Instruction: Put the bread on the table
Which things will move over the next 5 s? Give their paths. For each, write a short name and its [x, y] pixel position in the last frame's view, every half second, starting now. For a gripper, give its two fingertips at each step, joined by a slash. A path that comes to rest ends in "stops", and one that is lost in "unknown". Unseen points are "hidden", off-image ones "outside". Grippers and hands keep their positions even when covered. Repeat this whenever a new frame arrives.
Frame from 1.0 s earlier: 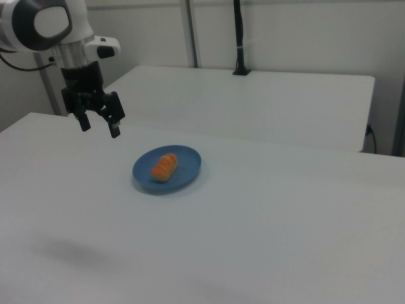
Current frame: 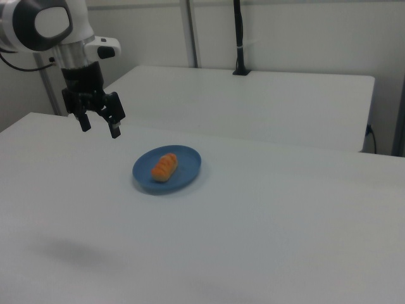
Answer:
golden bread loaf: [165, 167] [165, 167] [165, 167] [165, 167] [165, 167] [165, 167] [164, 162] [164, 157] [177, 190] [189, 224] [199, 251]
gripper: [117, 137]/[90, 131] [122, 135]/[96, 129] [149, 133]/[124, 128] [172, 148]/[148, 144] [175, 163]/[152, 159] [174, 172]/[154, 169] [170, 167]/[162, 166] [170, 158]/[161, 157] [180, 187]/[171, 185] [199, 236]/[187, 235] [212, 255]/[194, 253]

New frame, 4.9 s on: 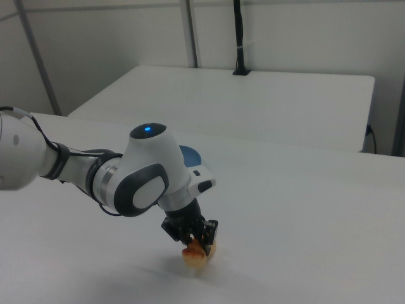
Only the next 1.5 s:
gripper: [209, 253]/[196, 252] [216, 251]/[183, 247] [174, 169]/[144, 169] [132, 137]/[104, 136]

